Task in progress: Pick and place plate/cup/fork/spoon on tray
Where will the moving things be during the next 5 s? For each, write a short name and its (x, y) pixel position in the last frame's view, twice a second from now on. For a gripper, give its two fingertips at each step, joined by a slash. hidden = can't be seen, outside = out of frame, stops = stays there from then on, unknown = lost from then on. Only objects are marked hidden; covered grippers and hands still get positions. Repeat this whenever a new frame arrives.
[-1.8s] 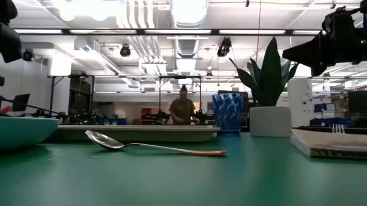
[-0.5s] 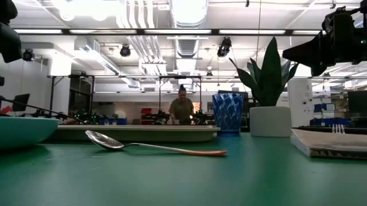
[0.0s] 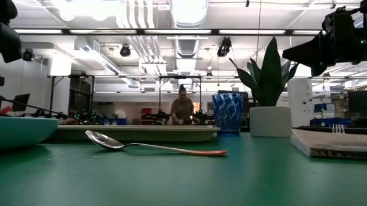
robot's right gripper: (281, 64)/(280, 65) (281, 63)/(280, 66) (280, 48)/(279, 50) (275, 20)/(274, 22) outside (183, 6)/(184, 9) (134, 31)/(136, 33) (94, 37)/(97, 40) (50, 72)/(54, 73) (55, 107)/(60, 108) (51, 109)/(70, 114)

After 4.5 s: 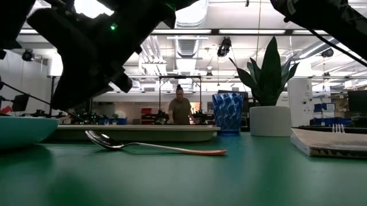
teal plate: (23, 132) (22, 132) (21, 133) (21, 133) (32, 117) (44, 102) (56, 93) (72, 107) (88, 122) (91, 125) (91, 125)
robot's left gripper: outside outside outside outside outside outside outside outside outside (113, 41)/(113, 37) (127, 70)/(127, 67)
robot's right gripper: (55, 107)/(60, 108) (51, 109)/(70, 114) (39, 130)/(64, 134) (39, 125)/(52, 128) (35, 118)/(35, 119) (39, 76)/(40, 76) (97, 80)/(97, 80) (128, 91)/(128, 91) (122, 84)/(122, 84) (147, 77)/(147, 77) (176, 91)/(176, 91)

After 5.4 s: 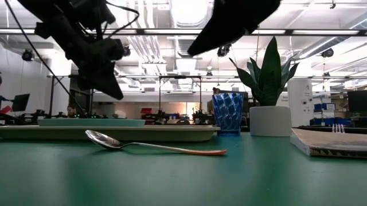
robot's left gripper: (121, 98)/(121, 98) (113, 129)/(113, 129) (114, 123)/(114, 123) (133, 72)/(133, 72) (134, 42)/(134, 42) (132, 39)/(132, 39) stops
robot's right gripper: (190, 53)/(190, 53) (224, 26)/(224, 26) (227, 20)/(227, 20) (218, 13)/(218, 14) (183, 11)/(183, 11) (185, 37)/(185, 38) (207, 70)/(207, 70) (212, 88)/(214, 88) (212, 89)/(217, 90) (216, 102)/(221, 101) (223, 106)/(224, 105)

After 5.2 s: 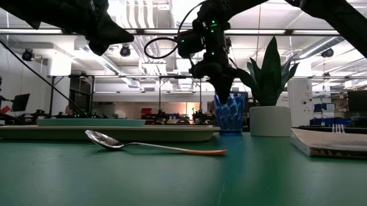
blue patterned cup: (230, 114) (219, 104) (208, 94) (193, 95) (195, 103) (193, 108) (192, 110) stops
robot's left gripper: (133, 39)/(133, 39) (133, 39)/(133, 39) (125, 33)/(125, 33) (117, 23)/(117, 23) (117, 22)/(117, 22) (117, 22)/(117, 22) (117, 22)/(117, 22) (117, 22)/(117, 22) (122, 21)/(122, 21) (136, 15)/(136, 15) outside
robot's right gripper: (223, 104)/(223, 104) (216, 89)/(216, 89) (205, 80)/(205, 80) (188, 83)/(188, 83) (192, 93)/(192, 93) (186, 97)/(186, 97) (184, 102)/(186, 102) (182, 84)/(185, 84) (185, 40)/(186, 42) (195, 26)/(195, 28) (212, 18)/(212, 19)

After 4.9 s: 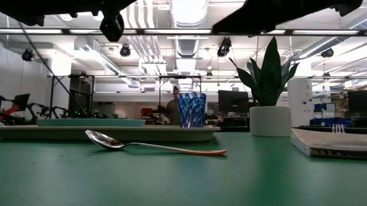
metal spoon with orange handle: (153, 145) (153, 145) (153, 145) (153, 145) (153, 145) (153, 145) (154, 134) (158, 106) (155, 79) (144, 65) (156, 62)
robot's left gripper: outside (174, 18)/(174, 18) (120, 67)/(120, 67) (121, 114)/(120, 113) (155, 110)/(147, 110) (157, 121)/(151, 123) (155, 142)/(148, 146) (151, 145)/(150, 145) (143, 72)/(143, 72) (142, 62)/(142, 62) (151, 58)/(151, 58)
robot's right gripper: (212, 28)/(212, 29) outside outside outside outside outside outside outside outside (229, 27)/(229, 31) (185, 49)/(187, 59)

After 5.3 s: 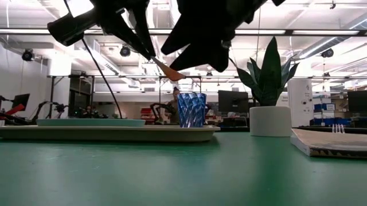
metal spoon with orange handle: (156, 61) (158, 55) (166, 48) (178, 41) (176, 50) (173, 58) (171, 65) (172, 68) (168, 58) (163, 55) (154, 39)
robot's left gripper: (151, 56)/(151, 56) (153, 50)/(153, 50) (160, 41)/(160, 41) (168, 32)/(168, 32) (168, 32)/(168, 32) (173, 27)/(164, 37) (169, 10)/(163, 20) (144, 13)/(144, 18) (151, 23)/(154, 22) (145, 33)/(147, 31) (128, 35)/(128, 30)
robot's right gripper: (163, 54)/(170, 70) (155, 46)/(161, 64) (163, 55)/(165, 66) (163, 57)/(164, 63) (156, 50)/(156, 50) (157, 59)/(157, 59) (154, 64)/(155, 65) (157, 64)/(157, 64) (157, 49)/(157, 49) (153, 50)/(153, 50) (142, 29)/(142, 29)

